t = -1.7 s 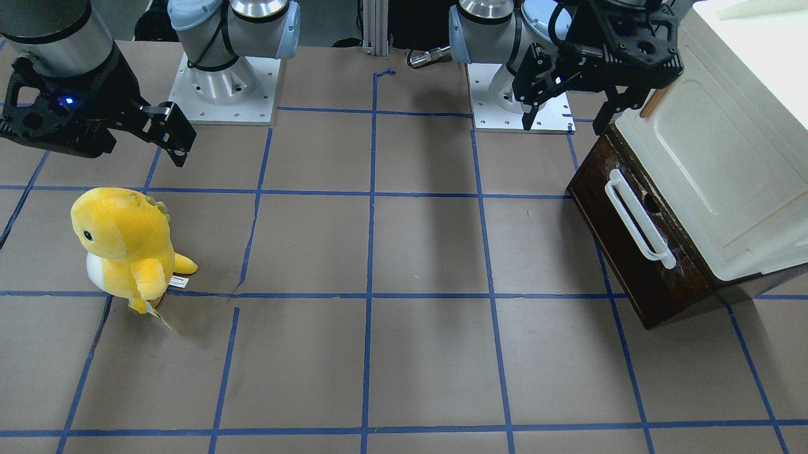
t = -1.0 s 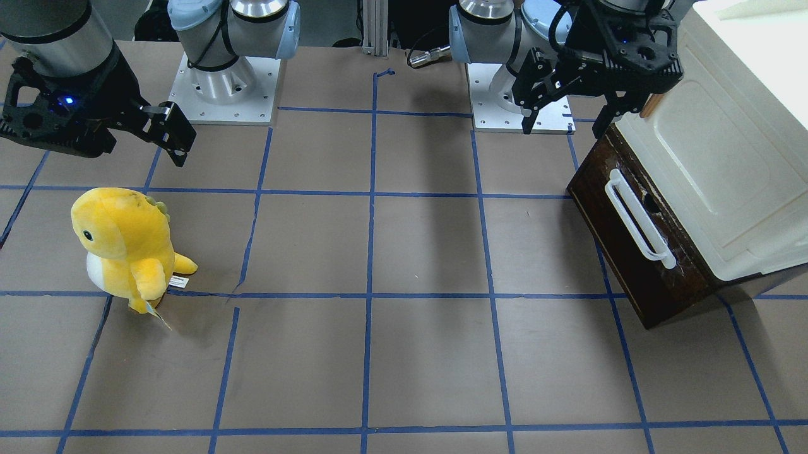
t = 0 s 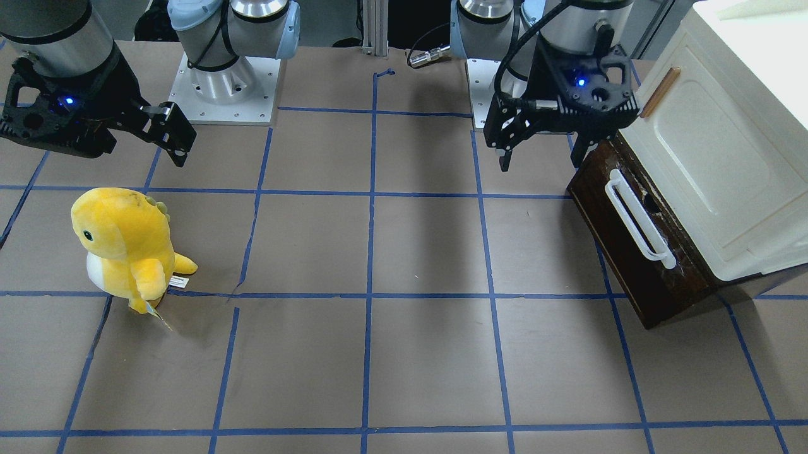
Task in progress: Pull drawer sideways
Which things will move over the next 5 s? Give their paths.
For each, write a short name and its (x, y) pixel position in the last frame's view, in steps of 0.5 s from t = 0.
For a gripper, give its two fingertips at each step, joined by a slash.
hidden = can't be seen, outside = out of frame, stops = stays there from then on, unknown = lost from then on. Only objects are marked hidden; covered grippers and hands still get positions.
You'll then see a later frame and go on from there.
robot's left gripper: (571, 166)/(506, 172) (545, 202)/(485, 217) (573, 213)/(524, 234) (606, 212)/(565, 238) (631, 208)/(593, 231) (649, 211)/(613, 231) (651, 212)/(619, 232) (660, 210)/(631, 227) (658, 213)/(629, 229) (653, 214)/(630, 228) (650, 216)/(635, 224)

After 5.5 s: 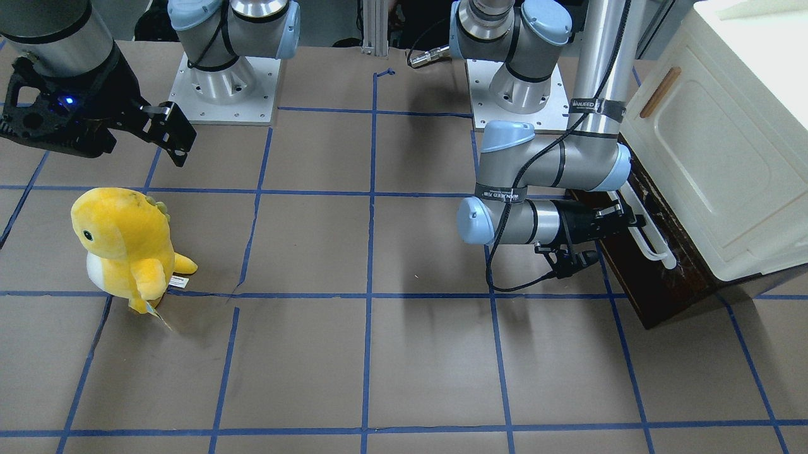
dark brown drawer with white handle: (698, 211) (696, 211) (695, 212) (690, 213) (682, 215) (672, 217) (662, 220) (656, 221) (652, 222) (648, 223) (645, 224)
robot's left gripper: (648, 218)/(638, 224) (646, 220)/(639, 224) (643, 221)/(636, 225) (637, 224)/(630, 228) (629, 226)/(623, 230) (620, 229)/(613, 234) (605, 234)/(598, 238) (597, 235)/(590, 240) (593, 237)/(586, 241) stops

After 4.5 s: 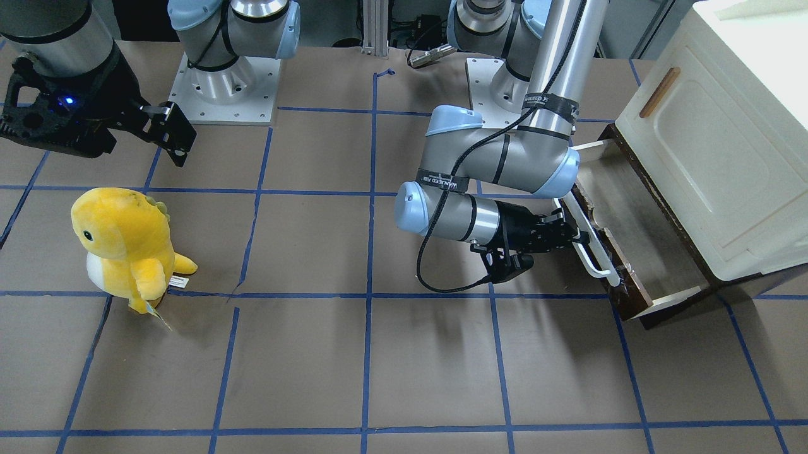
robot's left gripper: (591, 237)/(584, 242) (588, 237)/(581, 242) (586, 235)/(579, 240) (593, 228)/(570, 243) (586, 230)/(557, 242) (553, 232)/(514, 236) (548, 193)/(498, 191) (566, 153)/(501, 148) (564, 149)/(500, 143) stops

